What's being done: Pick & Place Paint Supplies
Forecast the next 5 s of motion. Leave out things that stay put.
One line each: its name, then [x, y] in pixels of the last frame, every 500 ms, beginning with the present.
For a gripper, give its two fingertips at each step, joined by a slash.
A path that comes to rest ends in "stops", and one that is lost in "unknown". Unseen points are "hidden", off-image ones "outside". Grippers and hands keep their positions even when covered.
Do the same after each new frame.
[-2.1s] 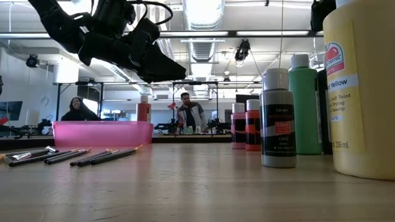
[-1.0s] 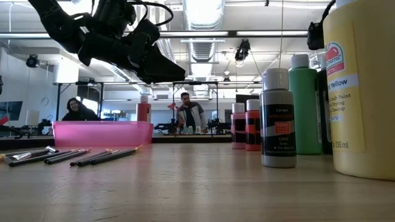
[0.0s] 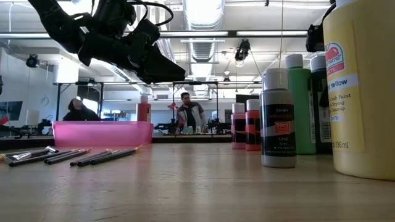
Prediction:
dark paint bottle with white cap: [324, 105] [320, 68] [317, 30] [286, 36] [254, 41] [227, 47] [214, 54] [206, 49] [208, 51] [212, 54] [210, 54]
robot's left gripper: [184, 78]/[184, 73] [184, 78]/[184, 73] [184, 77]/[185, 72] [195, 42]/[190, 32] [197, 25]/[189, 14] [198, 15]/[189, 3] [199, 10]/outside [205, 20]/[202, 10] [218, 25]/[217, 15] [222, 27]/[222, 17] [224, 22]/[223, 14]
robot's right gripper: [322, 108]/[322, 110] [323, 86]/[323, 89] [312, 32]/[311, 39] [272, 6]/[272, 14] [244, 30]/[243, 35] [226, 49]/[225, 53] [211, 55]/[212, 59] [205, 49]/[206, 53] [207, 51]/[208, 55] [210, 54]/[211, 58] [206, 52]/[208, 57]

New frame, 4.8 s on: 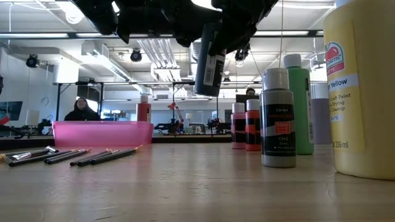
dark paint bottle with white cap: [212, 54] [209, 54] [209, 55] [186, 54] [162, 52] [138, 51] [130, 69] [130, 85] [129, 93] [128, 102] [129, 111]
robot's left gripper: [223, 25]/[222, 16] [223, 23]/[223, 17] [223, 24]/[223, 18] [215, 32]/[216, 27] [173, 17]/[175, 14] [146, 29]/[150, 27] [132, 52]/[136, 50] [132, 67]/[138, 66] [126, 75]/[132, 74] [129, 84]/[135, 84] [131, 92]/[137, 92]
robot's right gripper: [209, 54]/[210, 59] [207, 53]/[208, 58] [208, 54]/[210, 59] [213, 55]/[216, 63] [213, 56]/[217, 64] [212, 55]/[215, 64] [212, 57]/[215, 64] [212, 57]/[215, 64] [213, 58]/[215, 64] [211, 57]/[214, 64] [215, 65]/[217, 72]

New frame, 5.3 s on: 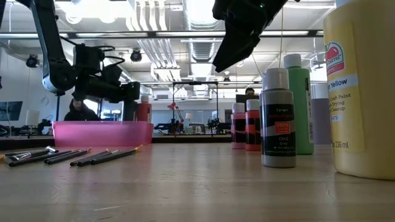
robot's left gripper: [131, 96]/[137, 96] [130, 99]/[136, 98] [130, 99]/[136, 99] [130, 100]/[136, 99] [129, 100]/[138, 99] [128, 88]/[137, 87] [125, 76]/[133, 76] [118, 91]/[120, 91] [117, 109]/[117, 109] [119, 118]/[119, 118] [122, 119]/[122, 119]

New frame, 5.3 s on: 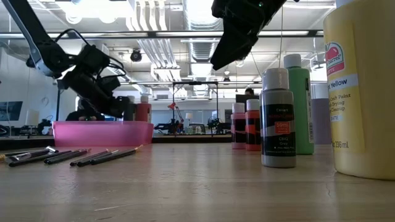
robot's left gripper: [120, 116]/[120, 116] [123, 86]/[123, 86] [132, 50]/[132, 49] [139, 24]/[139, 23] [147, 31]/[146, 29] [154, 42]/[151, 36] stops
robot's right gripper: [212, 63]/[214, 69] [212, 63]/[214, 68] [212, 60]/[213, 65] [237, 21]/[235, 31] [284, 29]/[281, 40] [319, 33]/[318, 42] [337, 64]/[338, 69] [324, 75]/[327, 81] [314, 71]/[315, 79] [318, 78]/[317, 84] [316, 84]/[317, 91]

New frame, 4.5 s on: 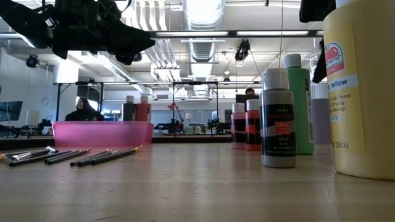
green paint bottle: [296, 105] [296, 105] [295, 105] [294, 105] [294, 105] [294, 105] [294, 105] [294, 105] [294, 105] [294, 106] [291, 93]
robot's right gripper: [318, 78]/[317, 84] [316, 84]/[317, 91] [305, 85]/[309, 90] [299, 86]/[303, 93] [292, 93]/[297, 99] [283, 93]/[290, 102] [285, 101]/[291, 109] [285, 107]/[290, 115] [278, 101]/[283, 109] stops

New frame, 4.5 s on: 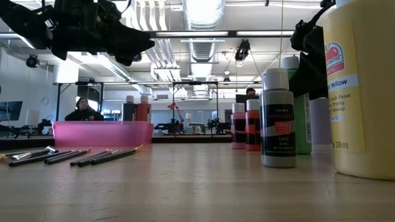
green paint bottle: [294, 106] [291, 93] [288, 81] [270, 47] [242, 36] [213, 37] [200, 40] stops
robot's left gripper: [154, 44]/[150, 37] [154, 44]/[150, 37] [154, 44]/[150, 37] [154, 44]/[150, 37] [154, 32]/[149, 24] [155, 24]/[147, 19] [170, 19]/[163, 15] [193, 2]/outside [206, 2]/outside [208, 0]/outside [208, 1]/outside
robot's right gripper: [278, 102]/[281, 106] [278, 102]/[281, 106] [276, 85]/[277, 90] [255, 33]/[256, 40] [230, 19]/[231, 28] [197, 33]/[200, 38] [187, 37]/[191, 41] stops

